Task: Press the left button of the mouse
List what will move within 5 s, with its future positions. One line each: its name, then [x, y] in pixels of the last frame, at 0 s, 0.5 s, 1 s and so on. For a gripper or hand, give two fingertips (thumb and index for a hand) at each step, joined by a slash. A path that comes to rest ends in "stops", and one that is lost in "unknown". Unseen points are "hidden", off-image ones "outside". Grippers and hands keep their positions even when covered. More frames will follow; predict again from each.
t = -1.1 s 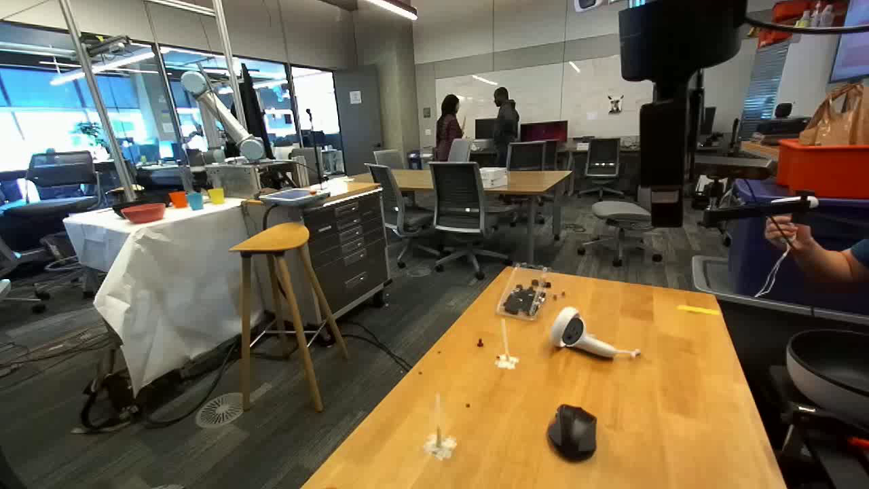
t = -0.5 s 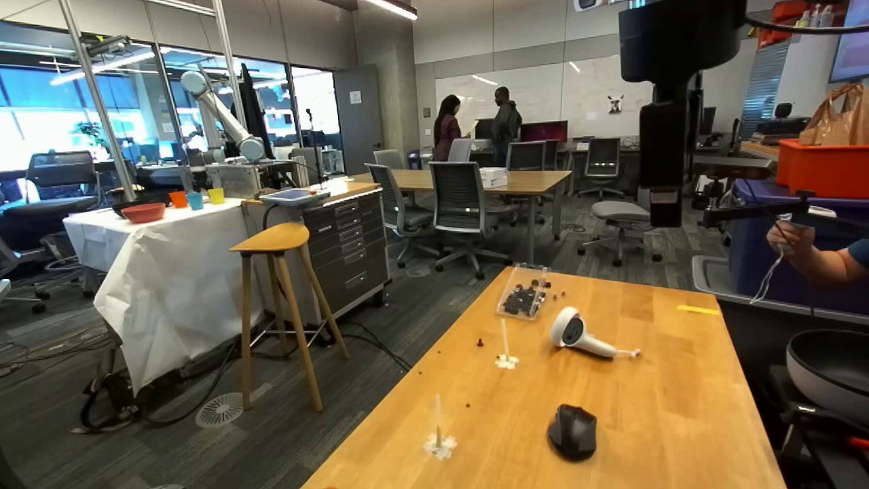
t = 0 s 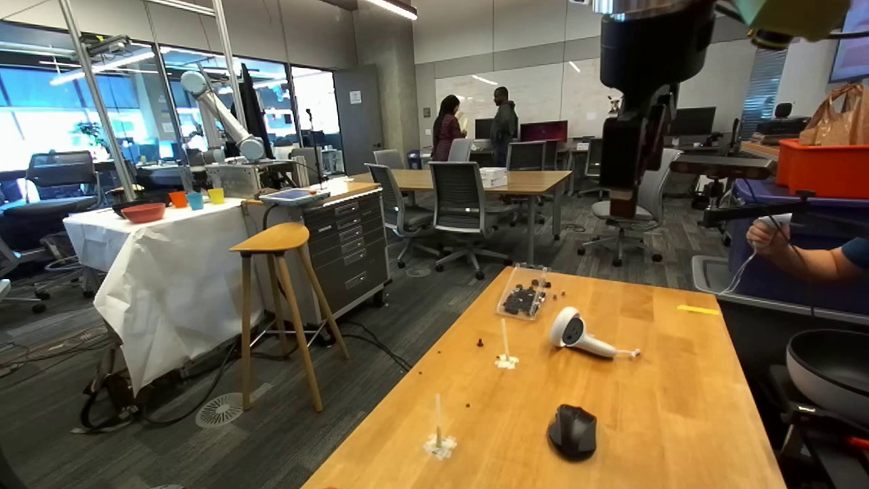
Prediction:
white VR controller with strap: [769, 231] [753, 246] [718, 270] hidden hidden hidden hidden hidden hidden hidden [712, 290]
human hand: [770, 221]/[754, 225] [752, 238]/[737, 237] [724, 262]/[709, 261] outside outside outside outside outside outside outside outside
gripper: [645, 168]/[621, 211] [613, 191]/[590, 217] [586, 258]/[583, 261] [565, 315]/[565, 315] [551, 360]/[551, 360] [543, 382]/[543, 383] [554, 394]/[553, 395] [562, 393]/[562, 393] [571, 402]/[570, 402] [571, 403]/[570, 403] [556, 393]/[556, 393]

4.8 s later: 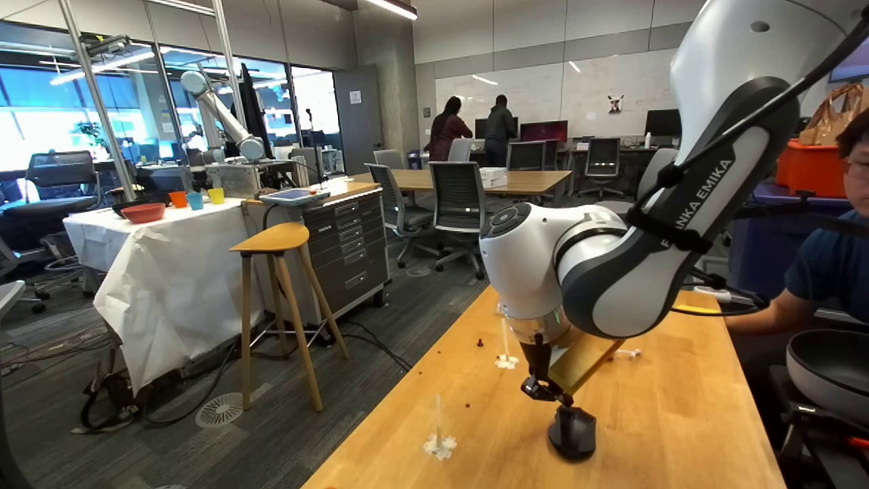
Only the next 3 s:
white VR controller with strap: [711, 300] [714, 274] [716, 257] [719, 243] [724, 228] [729, 220] [729, 221]
human hand: outside [716, 257]/[699, 255] [719, 249]/[702, 252] [719, 236]/[702, 238] [723, 228]/[706, 231] [729, 221]/[712, 232] [729, 221]/[713, 231]
gripper: [567, 401]/[566, 401] [534, 372]/[534, 372] [506, 342]/[505, 342] [511, 334]/[511, 334] [542, 291]/[542, 291] [550, 247]/[535, 258] [552, 221]/[519, 243]

